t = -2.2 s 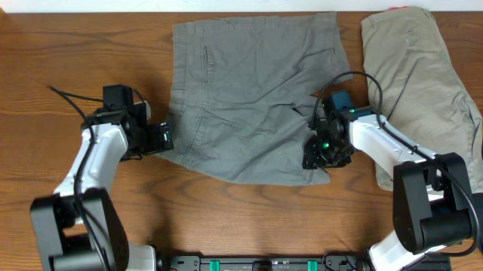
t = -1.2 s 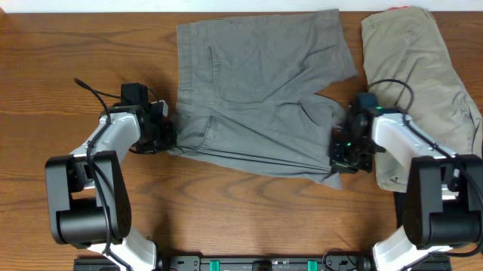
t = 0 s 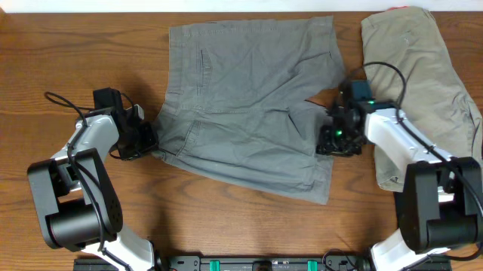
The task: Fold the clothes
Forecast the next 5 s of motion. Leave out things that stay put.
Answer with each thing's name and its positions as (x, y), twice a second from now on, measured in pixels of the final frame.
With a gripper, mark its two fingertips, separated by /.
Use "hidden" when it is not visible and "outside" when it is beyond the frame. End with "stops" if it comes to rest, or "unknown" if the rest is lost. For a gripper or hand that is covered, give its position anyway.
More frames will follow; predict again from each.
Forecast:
grey shorts: (249, 105) (249, 105) (242, 108) (239, 111) (239, 111) (239, 111) (239, 111) (239, 111) (238, 112) (235, 115) (233, 107)
robot's left gripper: (155, 148)/(156, 148) (155, 148)/(156, 148) (149, 155)/(150, 154) (129, 149)/(149, 140) (124, 153)/(144, 143) (120, 169)/(134, 153) (124, 173)/(136, 156) (133, 163)/(148, 148) (142, 158)/(154, 152) (147, 166)/(148, 166) (149, 174)/(150, 174)
robot's right gripper: (316, 150)/(323, 150) (317, 156)/(317, 156) (334, 152)/(335, 152) (313, 171)/(328, 168) (308, 196)/(318, 195) (295, 188)/(327, 193) (295, 185)/(321, 187) (294, 194)/(316, 195) (294, 194)/(316, 195) (306, 196)/(306, 196) (327, 166)/(327, 166)

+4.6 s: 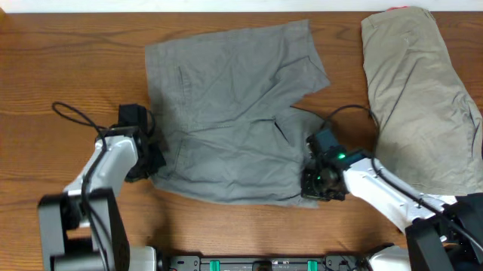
grey shorts: (235, 115) (232, 105) (231, 114) (229, 124) (233, 108) (231, 95) (227, 84) (225, 84) (227, 91) (219, 92) (209, 91)
robot's left gripper: (148, 172)/(148, 172) (152, 174)/(152, 174) (148, 181)/(149, 181) (142, 185)/(143, 184) (133, 135)/(133, 134) (129, 95)/(129, 94) (125, 81)/(126, 80) (124, 112)/(125, 111) (111, 120)/(112, 120) (117, 95)/(118, 94) (110, 98)/(133, 77)
robot's right gripper: (310, 194)/(310, 194) (331, 162)/(331, 162) (344, 153)/(344, 153) (352, 141)/(352, 141) (324, 73)/(324, 73) (304, 58)/(304, 58) (306, 50)/(306, 50) (318, 64)/(318, 64) (317, 56)/(317, 56) (296, 41)/(296, 41) (267, 48)/(289, 37)

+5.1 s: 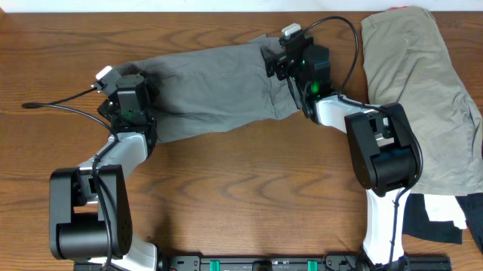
grey shorts: (207, 90) (207, 90) (207, 90) (207, 90) (207, 90) (209, 89) (213, 92) (213, 101) (208, 102) (236, 94) (248, 91)
robot's left gripper: (109, 100)/(135, 78) (109, 112)/(138, 92) (95, 129)/(120, 108) (110, 129)/(132, 113) (114, 118)/(136, 104) (122, 117)/(143, 105) (144, 113)/(144, 113) (140, 120)/(140, 120) (138, 109)/(138, 109) (196, 76)/(197, 76) (246, 77)/(247, 76)
robot's right gripper: (262, 49)/(292, 35) (265, 56)/(295, 41) (267, 77)/(294, 60) (277, 62)/(277, 62) (275, 61)/(275, 61) (274, 64)/(275, 64) (278, 60)/(278, 59) (273, 74)/(273, 74) (272, 89)/(272, 89) stops

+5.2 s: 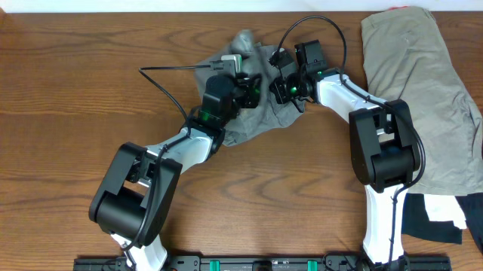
grey shorts: (248, 90) (251, 91) (251, 92) (251, 92) (251, 92) (251, 93) (275, 105) (275, 105) (275, 105) (280, 105) (282, 105)
robot's left gripper: (247, 75)/(261, 74) (202, 68)/(232, 61) (164, 87)/(195, 76) (141, 109)/(171, 92) stops
robot's right gripper: (271, 90)/(271, 90) (271, 90)/(271, 90) (294, 66)/(311, 61) (254, 87)/(272, 79) (258, 97)/(270, 92) (286, 102)/(286, 102) (315, 120)/(326, 120) (302, 88)/(316, 84) (303, 103)/(303, 103) (326, 107)/(326, 107) (322, 95)/(339, 95)

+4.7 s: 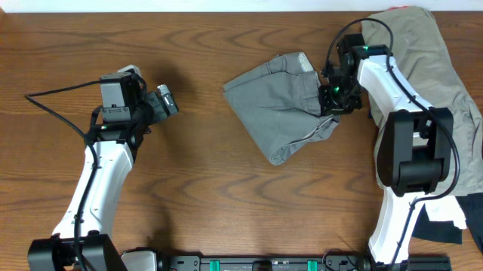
grey shorts: (282, 105) (282, 105) (282, 105) (265, 108) (233, 121) (226, 123) (226, 123) (193, 102) (160, 80) (145, 74) (134, 73)
robot's left gripper: (140, 107)/(171, 94) (139, 107)/(172, 95) (139, 107)/(172, 96) (139, 106)/(172, 97) (140, 105)/(174, 98) (189, 105)/(219, 115) (239, 125)/(261, 141) (225, 120)/(248, 132) (165, 82)/(195, 84) (136, 73)/(168, 77) (119, 79)/(154, 76)
robot's right gripper: (321, 113)/(330, 113) (321, 77)/(333, 76) (299, 101)/(315, 97) (281, 97)/(295, 93) (230, 92)/(247, 80) (303, 27)/(329, 21) (321, 32)/(336, 31) (318, 33)/(334, 32) (317, 35)/(333, 33) (314, 36)/(332, 33) (313, 36)/(335, 33)

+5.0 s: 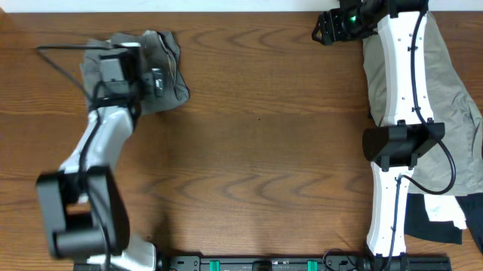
robot's left gripper: (119, 79)/(154, 76) (115, 114)/(125, 109) (115, 109)/(123, 106) (106, 91)/(113, 87) (117, 118)/(122, 115) (112, 97)/(117, 94) (101, 105)/(129, 88) (55, 83)/(92, 60) stops
robot's right gripper: (313, 36)/(335, 33) (313, 37)/(335, 33) (308, 38)/(330, 34) (308, 36)/(330, 31) (302, 35)/(324, 30) (301, 36)/(322, 30) (294, 28)/(326, 18) outside outside outside outside

